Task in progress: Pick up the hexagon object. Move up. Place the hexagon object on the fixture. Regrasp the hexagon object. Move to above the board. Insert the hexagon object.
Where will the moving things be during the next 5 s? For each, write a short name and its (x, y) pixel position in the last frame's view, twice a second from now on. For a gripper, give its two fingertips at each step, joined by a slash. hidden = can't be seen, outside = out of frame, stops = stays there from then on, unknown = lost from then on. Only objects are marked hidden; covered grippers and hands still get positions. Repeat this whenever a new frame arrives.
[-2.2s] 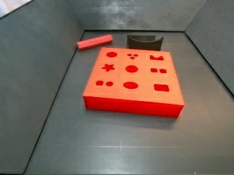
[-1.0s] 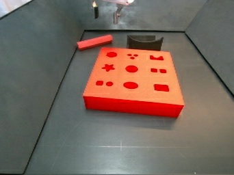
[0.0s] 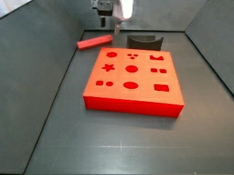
red hexagonal peg: (95, 42) (95, 42) (95, 42) (96, 42) (96, 42) (95, 42) (94, 36) (94, 29) (93, 18) (91, 7) (95, 4)
gripper: (117, 34)/(105, 28) (114, 41)/(104, 34) (113, 45)/(104, 38) (110, 46)/(105, 41) (109, 45)/(105, 42) (108, 46)/(105, 42) (109, 38)/(105, 35) (109, 32)/(105, 29) (109, 21)/(105, 19) (108, 9)/(104, 7) (112, 4)/(106, 2)

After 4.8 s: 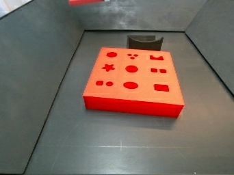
red hexagonal peg: (90, 1) (101, 8) (120, 14) (138, 16) (147, 1) (146, 1) (148, 2) (147, 20) (147, 34) (145, 37) (145, 37)
gripper: (108, 1)/outside (120, 8)/(112, 7) (135, 14)/(123, 13) (145, 15)/(133, 16) (150, 4)/(139, 4) (152, 2)/(141, 2) (150, 13)/(140, 13) (148, 31)/(139, 31) (148, 44)/(139, 44) (155, 39)/(135, 39) (158, 24)/(136, 24)

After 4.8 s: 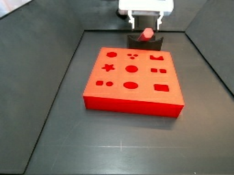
gripper: (157, 32)/(136, 31) (161, 17)/(138, 16) (170, 0)/outside outside outside outside outside outside outside (162, 20)/(138, 20) (160, 35)/(137, 36)

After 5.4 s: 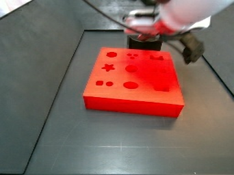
red hexagonal peg: (146, 35) hidden hidden hidden hidden (128, 2) (118, 4) (122, 6) (125, 8) (122, 10) (115, 13)
gripper: (155, 36)/(144, 37) (168, 14)/(156, 13) outside outside outside outside outside outside outside outside outside

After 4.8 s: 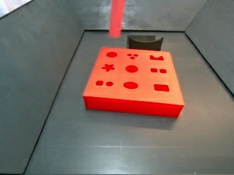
red hexagonal peg: (117, 12) (112, 16) (113, 19) (114, 25) (111, 28) (110, 28) (109, 29) (110, 30) (110, 30) (109, 34) (108, 39)
gripper: outside (121, 0)/outside (119, 7)/(109, 4) (121, 17)/(111, 14) (118, 19)/(107, 16) (115, 19)/(105, 17) (115, 21)/(104, 19) (115, 21)/(105, 19) (116, 21)/(105, 19) (109, 22)/(99, 20) (110, 29)/(100, 27)

